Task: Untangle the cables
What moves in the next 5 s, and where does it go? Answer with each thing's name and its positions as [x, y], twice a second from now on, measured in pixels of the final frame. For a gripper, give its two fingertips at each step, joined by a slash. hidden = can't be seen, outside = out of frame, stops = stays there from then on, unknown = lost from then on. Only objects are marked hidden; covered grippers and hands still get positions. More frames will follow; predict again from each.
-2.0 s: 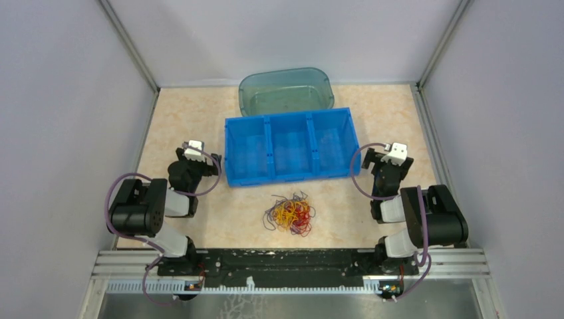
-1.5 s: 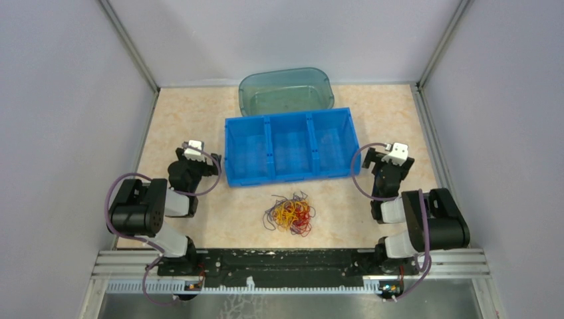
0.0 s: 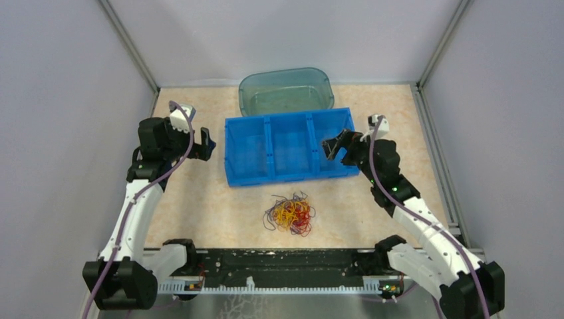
yellow cable: [287, 214] [287, 214] [287, 214] [286, 215] [285, 213] [280, 203] [276, 192] [270, 190] [268, 191] stops
tangle of red, yellow and purple cables: [290, 214] [290, 214] [290, 214] [289, 215] [289, 215] [284, 209] [278, 201] [271, 199] stops
robot's left gripper: [191, 137]/[215, 143] [188, 138]/[212, 144] [200, 147]/[221, 157] [206, 154]/[225, 167] [208, 156]/[226, 170] [217, 165]/[232, 184] [244, 173]/[255, 195] [253, 167]/[261, 180] [259, 176]/[261, 180] [259, 177]/[259, 177] [258, 171]/[258, 171]
robot's right gripper: [321, 141]/[343, 144] [297, 173]/[322, 169] [282, 201]/[296, 196] [277, 210]/[284, 207] [275, 202]/[275, 202] [264, 186]/[264, 186] [264, 164]/[264, 165] [260, 165]/[261, 165] [259, 169]/[259, 169] [268, 176]/[277, 176] [274, 183]/[290, 173]

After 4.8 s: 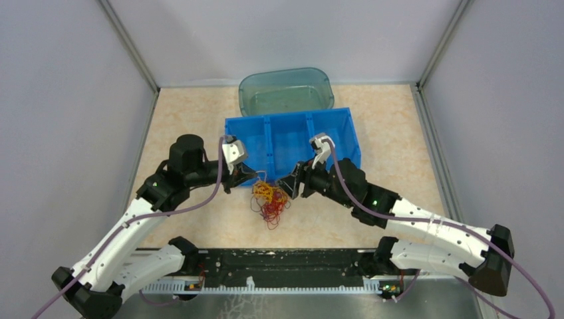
yellow cable: [264, 189] [267, 193] [269, 194] [261, 188] [261, 173] [260, 145] [245, 124] [228, 115] [223, 113] [233, 120] [230, 115]
tangle of red, yellow and purple cables: [271, 202] [272, 205] [273, 205] [260, 214] [269, 219] [281, 218] [282, 217] [282, 216] [278, 216] [274, 224] [275, 225]
robot's left gripper: [258, 175]/[258, 175] [257, 175]/[257, 175] [258, 172]/[258, 172] [259, 161]/[259, 161] [252, 130]/[252, 130] [242, 98]/[242, 98] [209, 50]/[209, 50] outside [179, 24]/[179, 25] [213, 41]/[214, 41] [203, 36]/[203, 36]
robot's right gripper: [276, 180]/[288, 173] [267, 183]/[281, 172] [257, 178]/[271, 169] [247, 185]/[261, 176] [269, 201]/[282, 194] [284, 198]/[297, 193] [296, 206]/[311, 200] [300, 209]/[315, 204] [288, 198]/[309, 188] [254, 200]/[269, 178] [238, 203]/[246, 190]

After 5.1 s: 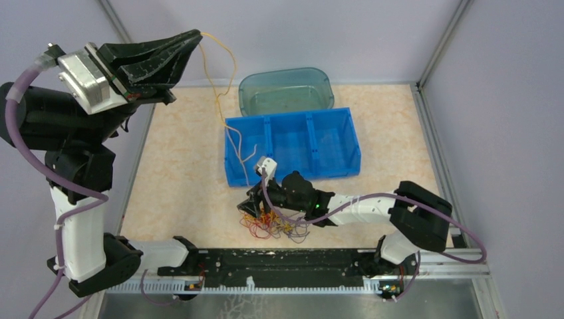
yellow cable: [229, 114] [231, 212] [232, 226] [232, 226] [232, 226] [232, 226] [234, 222] [247, 199] [248, 176] [245, 153] [225, 121]
robot's left gripper: [198, 31]/[198, 31] outside [206, 85]/[212, 94] [234, 179]/[238, 199] [234, 202]/[236, 216] [236, 204]/[237, 218] [231, 212]/[231, 215] [238, 195]/[238, 195] [239, 166]/[239, 166] [231, 132]/[231, 132] [213, 92]/[213, 92]
robot's right gripper: [237, 205]/[246, 193] [253, 217]/[263, 208] [262, 206]/[269, 199] [276, 212]/[288, 202] [281, 206]/[295, 197] [281, 206]/[295, 196] [279, 203]/[293, 194] [278, 203]/[293, 193] [258, 200]/[276, 185] [249, 211]/[262, 198] [248, 218]/[260, 207]

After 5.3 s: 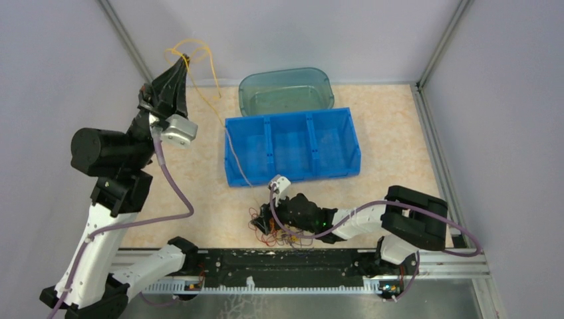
yellow cable: [212, 102] [190, 85] [181, 93] [202, 99] [219, 103] [220, 106] [229, 123] [247, 159] [256, 182] [252, 198] [246, 213]
tangle of red, yellow and purple cables: [279, 229] [283, 229] [286, 229] [288, 230] [287, 230] [287, 229] [285, 225] [277, 217] [271, 214] stops
robot's left gripper: [188, 56]/[188, 56] outside outside [184, 22]/[184, 22] [189, 35]/[189, 35] [195, 37]/[195, 37] [214, 74]/[214, 74] [253, 156]/[254, 159] [257, 164]/[258, 177] [255, 164]/[256, 178] [256, 171]/[255, 186]
robot's right gripper: [251, 221]/[264, 209] [264, 224]/[277, 213] [276, 225]/[292, 213] [252, 207]/[265, 189] [256, 202]/[265, 191] [258, 202]/[269, 191] [258, 195]/[258, 195] [259, 172]/[260, 172] [257, 178]/[257, 178] [253, 187]/[253, 187] [251, 190]/[251, 189]

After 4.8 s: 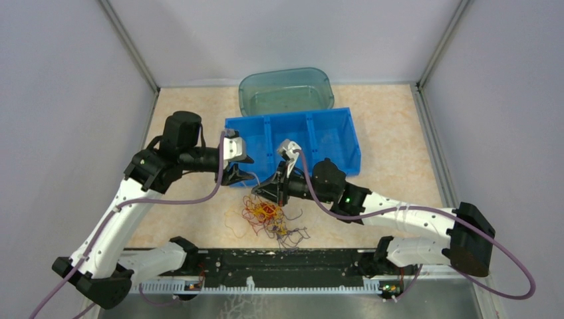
yellow cable: [247, 210] [244, 218] [243, 213] [245, 189] [238, 160] [234, 116] [228, 99] [236, 119] [243, 138] [243, 155] [245, 160]
tangle of red, yellow and purple cables: [272, 218] [271, 219] [271, 219] [267, 215] [270, 230] [265, 234] stops
robot's left gripper: [254, 163]/[255, 177] [256, 179]/[256, 185] [252, 172]/[252, 172] [254, 155]/[254, 155] [238, 126]/[238, 126] [204, 74]/[204, 74] [221, 23]/[221, 23] [238, 27]/[238, 27] [250, 79]/[250, 79] [249, 104]/[249, 104] [246, 127]/[246, 127]
robot's right gripper: [252, 189]/[252, 189] [251, 191]/[251, 190] [249, 189]/[252, 183] [242, 193]/[244, 190] [264, 213]/[265, 211] [274, 210]/[277, 208] [275, 205]/[279, 201] [277, 199]/[281, 196] [282, 198]/[286, 195] stops

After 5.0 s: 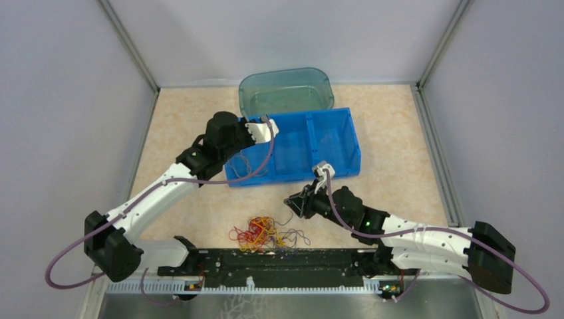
tangle of red, yellow and purple cables: [265, 234] [265, 234] [265, 234] [269, 232] [278, 224] [282, 221] stops
robot's left gripper: [246, 125]/[246, 125] [239, 133]/[242, 138] [239, 109]/[251, 128] [234, 133]/[245, 156] [232, 144]/[242, 166] [239, 154]/[245, 177] [245, 164]/[247, 190] stops
robot's right gripper: [284, 199]/[289, 197] [288, 200]/[293, 197] [285, 205]/[292, 200] [265, 236]/[271, 224] [282, 209]/[284, 208] [289, 206]/[290, 205] [290, 200]/[301, 194] [318, 216]/[330, 215] [323, 208]/[327, 208] [322, 207]/[327, 207] [323, 203]/[323, 203]

